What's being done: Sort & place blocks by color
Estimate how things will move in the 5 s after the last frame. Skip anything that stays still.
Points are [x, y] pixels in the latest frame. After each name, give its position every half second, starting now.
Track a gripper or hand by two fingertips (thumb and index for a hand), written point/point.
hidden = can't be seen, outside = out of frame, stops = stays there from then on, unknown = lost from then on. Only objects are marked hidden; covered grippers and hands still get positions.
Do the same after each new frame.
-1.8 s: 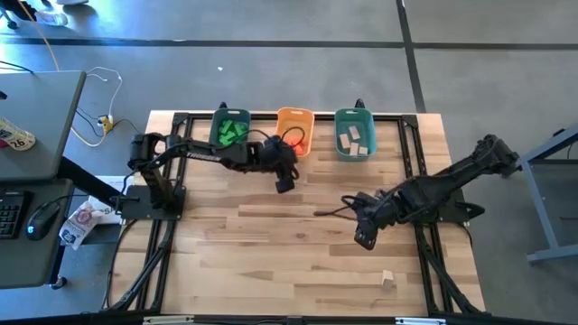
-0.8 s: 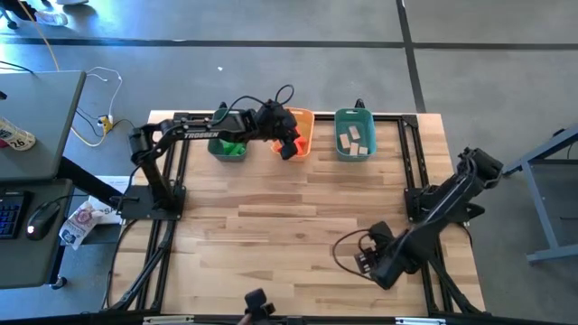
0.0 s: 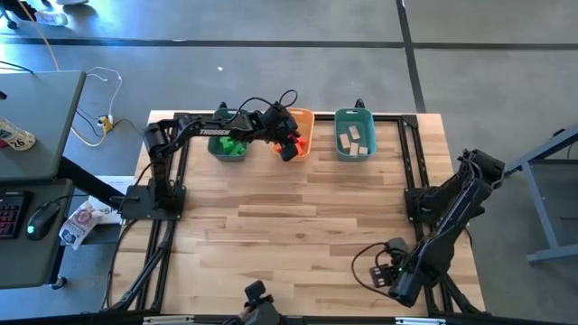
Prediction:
robot's left gripper: [294, 135]/[297, 141] [295, 132]/[300, 140] [295, 128]/[300, 138] [294, 121]/[300, 131] [290, 142]/[292, 154] [292, 153]/[293, 166] [300, 183]/[296, 196] [301, 208]/[295, 221] [306, 221]/[299, 235] stops
robot's right gripper: [386, 277]/[398, 275] [386, 282]/[398, 279] [382, 285]/[395, 282] [381, 282]/[394, 280] [384, 281]/[390, 280] [367, 279]/[373, 277] [354, 259]/[359, 255] [333, 244]/[338, 238] [317, 232]/[321, 225] [311, 233]/[313, 225] [304, 229]/[306, 222]

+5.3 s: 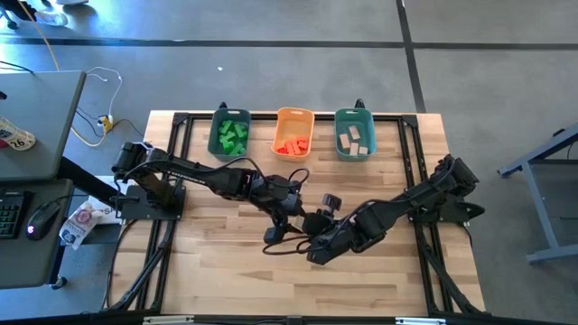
natural wooden block: [296, 222] [296, 223] [296, 224] [295, 224] hidden hidden hidden [355, 136] hidden hidden hidden
robot's left gripper: [307, 220]/[302, 234] [306, 223]/[304, 231] [306, 224]/[304, 230] [307, 223]/[304, 232] [308, 208]/[305, 220] [298, 182]/[297, 195] [278, 159]/[280, 171] [266, 157]/[268, 169] [254, 167]/[255, 179] [248, 178]/[247, 190] [243, 182]/[241, 194]
robot's right gripper: [304, 228]/[306, 221] [305, 230]/[307, 223] [305, 233]/[307, 224] [306, 233]/[308, 226] [314, 226]/[317, 220] [333, 190]/[337, 184] [339, 163]/[343, 158] [346, 139]/[350, 135] [346, 137]/[351, 134] [349, 144]/[358, 139] [343, 141]/[352, 133]

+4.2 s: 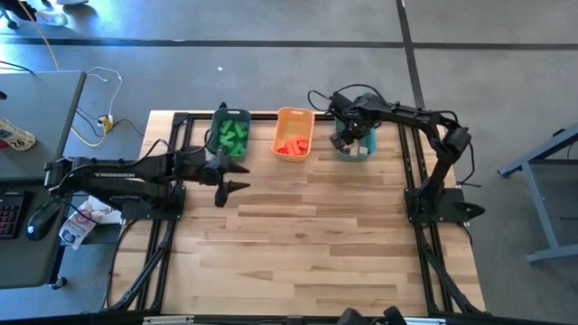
robot's left gripper: [250, 172]/[251, 184] [245, 180]/[244, 192] [241, 182]/[240, 194] [239, 182]/[237, 195] [234, 183]/[231, 196] stops
robot's right gripper: [348, 141]/[354, 138] [349, 144]/[358, 138] [339, 141]/[347, 133] [349, 162]/[355, 153] [355, 176]/[359, 166] [358, 181]/[360, 171] [356, 190]/[357, 179] [356, 197]/[356, 186] stops

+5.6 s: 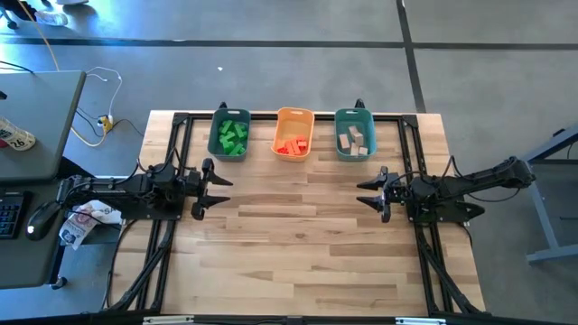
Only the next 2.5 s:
human hand: outside outside outside [7, 281]/[14, 265] [22, 227]/[37, 212] [23, 227]/[39, 214]

